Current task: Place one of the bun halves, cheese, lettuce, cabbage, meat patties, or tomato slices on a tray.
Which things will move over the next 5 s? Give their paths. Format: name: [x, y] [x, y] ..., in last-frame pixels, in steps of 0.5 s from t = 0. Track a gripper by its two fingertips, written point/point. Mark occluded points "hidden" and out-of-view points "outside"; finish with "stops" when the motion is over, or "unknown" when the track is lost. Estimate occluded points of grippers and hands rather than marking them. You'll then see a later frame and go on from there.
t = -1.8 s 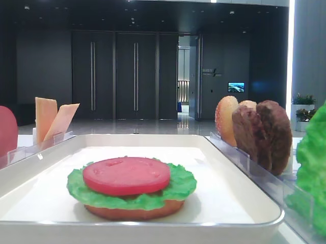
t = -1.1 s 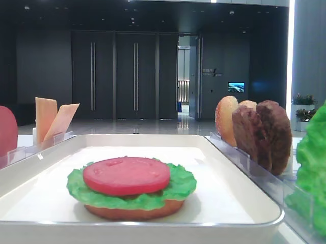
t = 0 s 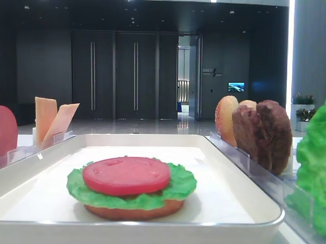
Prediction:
robot's right gripper: outside outside outside [268, 12]/[320, 28] [223, 51]/[279, 63] [201, 62]/[253, 73] [195, 85]/[246, 92] [202, 100]/[252, 103] [203, 101]/[253, 103] [204, 119]/[251, 120] [214, 129]/[252, 128]

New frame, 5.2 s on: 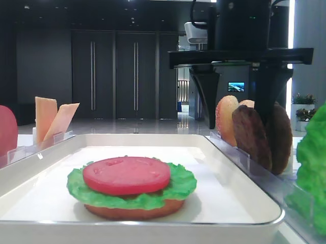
brown meat patty: [252, 138] [252, 138] [253, 138] [254, 139] [248, 115] [231, 74] [135, 43] [101, 71] [98, 89] [97, 100] [97, 111]
robot's right gripper: [217, 130]/[254, 128] [230, 131]/[255, 129] [238, 131]/[251, 129] [243, 130]/[253, 129] [241, 105]/[251, 104] [229, 54]/[240, 56] [123, 5]/[136, 14] [99, 41]/[112, 50] [105, 80]/[118, 89] [105, 77]/[118, 86] [95, 96]/[107, 105]

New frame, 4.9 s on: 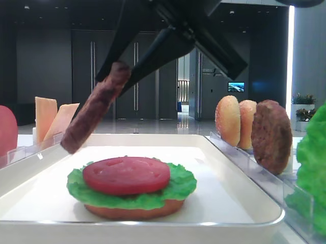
brown meat patty: [95, 109] [103, 119] [107, 125] [109, 126] [110, 126] [110, 127] [111, 127] [112, 128] [118, 133] [128, 141] [136, 155]
robot's right gripper: [96, 84]/[109, 93] [106, 99]/[118, 107] [108, 100]/[119, 108] [109, 101]/[121, 109] [110, 101]/[122, 109] [110, 101]/[122, 109] [111, 101]/[123, 109] [111, 102]/[123, 110] [103, 97]/[130, 115] [104, 98]/[146, 124] [128, 86]/[170, 107]

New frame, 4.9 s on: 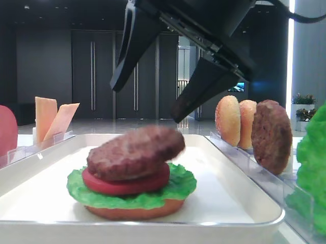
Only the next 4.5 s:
brown meat patty: [135, 154] [138, 158] [140, 163] stops
robot's right gripper: [120, 95]/[164, 117] [166, 42]/[202, 62] [285, 34]/[318, 46] outside outside outside outside outside stops

